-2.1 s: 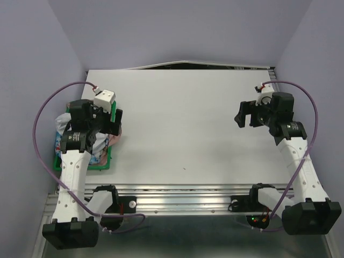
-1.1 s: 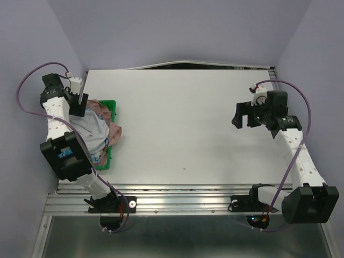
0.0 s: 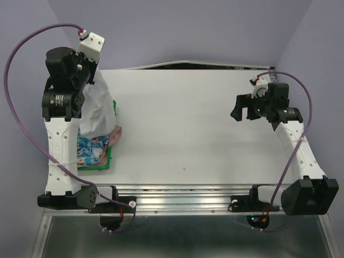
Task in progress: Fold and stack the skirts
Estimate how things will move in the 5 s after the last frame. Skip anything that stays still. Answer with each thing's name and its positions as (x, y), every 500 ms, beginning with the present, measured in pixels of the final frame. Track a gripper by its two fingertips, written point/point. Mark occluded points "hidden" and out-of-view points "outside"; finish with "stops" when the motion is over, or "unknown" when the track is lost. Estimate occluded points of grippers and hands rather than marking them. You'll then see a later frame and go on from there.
white skirt: (97, 106) (152, 105) (172, 129) (174, 140) (174, 140) (174, 140) (174, 140) (180, 120) (183, 96) (181, 86) (184, 106)
robot's left gripper: (89, 63)/(89, 63) (142, 55)/(142, 55) (170, 146)/(170, 146) (173, 126)/(176, 138) (149, 104)/(156, 107) (150, 108)/(156, 110) (153, 111)/(159, 113) (155, 109)/(155, 109) (157, 75)/(157, 75) (154, 82)/(154, 82) (169, 96)/(169, 96)
robot's right gripper: (231, 113)/(248, 110) (231, 105)/(247, 103) (231, 111)/(244, 109) (224, 121)/(230, 123) (208, 134)/(213, 136) (201, 131)/(205, 134) (197, 131)/(201, 134) (201, 123)/(201, 123) (219, 71)/(219, 71) (216, 74)/(216, 74) (205, 87)/(205, 87)

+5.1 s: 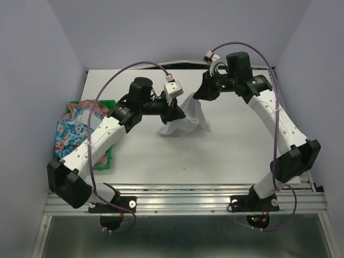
white skirt: (186, 119) (189, 110) (183, 116) (181, 116) (181, 117) (181, 117) (181, 117) (181, 117) (183, 120) (185, 122) (187, 122)
robot's left gripper: (184, 114)/(184, 114) (158, 83)/(158, 83) (154, 94)/(154, 94) (142, 82)/(154, 86) (209, 114)/(212, 120) (208, 123)/(211, 128) (211, 125)/(214, 130) (212, 130)/(212, 130) (218, 135)/(218, 135) (211, 155)/(208, 167) (163, 131)/(166, 135)
robot's right gripper: (196, 94)/(196, 94) (209, 85)/(209, 85) (210, 89)/(210, 89) (205, 90)/(218, 88) (201, 94)/(205, 94) (197, 108)/(199, 109) (197, 109)/(199, 110) (198, 110)/(200, 111) (198, 110)/(200, 111) (199, 110)/(200, 111) (201, 104)/(204, 105)

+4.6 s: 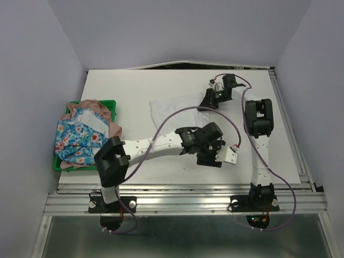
robot's left gripper: (212, 153)/(210, 164) (160, 132)/(163, 136) (163, 123)/(167, 125) (167, 123)/(170, 124) (167, 123)/(170, 123) (167, 123)/(170, 123) (167, 122)/(170, 122) (168, 122)/(170, 122) (165, 120)/(170, 121) (151, 92)/(158, 93) (154, 98)/(160, 99)
robot's right gripper: (199, 110)/(201, 111) (198, 103)/(202, 103) (186, 117)/(188, 114) (174, 138)/(175, 136) (171, 145)/(173, 140) (170, 149)/(171, 148) (169, 139)/(169, 139) (179, 141)/(179, 140) (176, 128)/(180, 117) (210, 92)/(218, 90) (208, 96)/(215, 97)

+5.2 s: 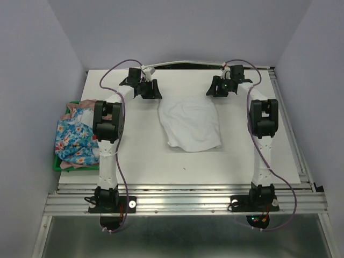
white skirt: (191, 123) (191, 111) (191, 100) (185, 81) (200, 123) (196, 89) (190, 74) (188, 61) (187, 104) (185, 122) (184, 125)
robot's left gripper: (156, 98)/(162, 98) (163, 99)/(164, 99) (159, 75)/(159, 75) (160, 90)/(160, 90) (162, 101)/(162, 101) (160, 73)/(160, 73) (157, 50)/(157, 50) (157, 43)/(157, 43) (156, 115)/(156, 115) (155, 137)/(156, 147) (162, 125)/(165, 132)
robot's right gripper: (207, 94)/(214, 95) (208, 94)/(208, 94) (221, 67)/(221, 67) (231, 70)/(231, 70) (232, 79)/(232, 79) (239, 52)/(239, 52) (229, 42)/(229, 42) (229, 37)/(229, 37) (220, 107)/(220, 107) (217, 134)/(224, 117) (205, 102)/(213, 95)

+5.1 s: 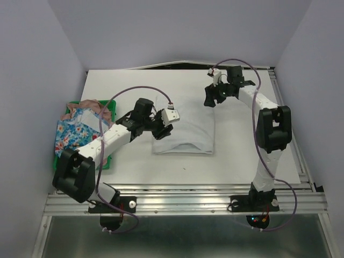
white skirt: (184, 125) (184, 125) (185, 130) (188, 137) (191, 135) (191, 132) (181, 140) (181, 140) (181, 140) (181, 139) (183, 137)
robot's left gripper: (168, 126)/(171, 134) (190, 146)/(190, 148) (184, 157)/(183, 164) (162, 135)/(164, 138) (170, 126)/(172, 127) (171, 104)/(176, 108) (151, 98)/(156, 102) (150, 100)/(154, 105) (150, 105)/(153, 109) (151, 106)/(154, 111) (154, 107)/(155, 109)
robot's right gripper: (204, 104)/(212, 98) (203, 114)/(210, 110) (206, 117)/(213, 111) (215, 147)/(220, 141) (205, 129)/(210, 125) (199, 141)/(204, 138) (185, 145)/(192, 141) (205, 107)/(212, 102) (210, 116)/(213, 111) (212, 115)/(212, 115) (212, 110)/(212, 110)

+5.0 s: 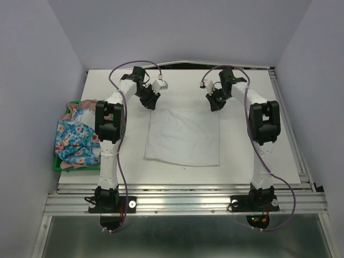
white skirt: (183, 137) (187, 134) (186, 128) (185, 131) (184, 137) (184, 138) (185, 141) (186, 143) stops
robot's left gripper: (154, 107)/(155, 109) (156, 110)/(156, 110) (155, 100)/(155, 100) (151, 107)/(151, 107) (150, 129)/(150, 129) (151, 132)/(151, 132) (150, 136)/(150, 136) (150, 153)/(150, 153) (150, 138)/(152, 144) (160, 141)/(162, 144) (161, 146)/(162, 149)
robot's right gripper: (212, 110)/(212, 110) (213, 104)/(213, 104) (214, 101)/(214, 101) (216, 102)/(216, 102) (217, 125)/(217, 125) (215, 122)/(215, 122) (220, 133)/(220, 133) (218, 151)/(219, 151) (215, 141)/(218, 136) (211, 155)/(214, 152) (213, 158)/(217, 155)

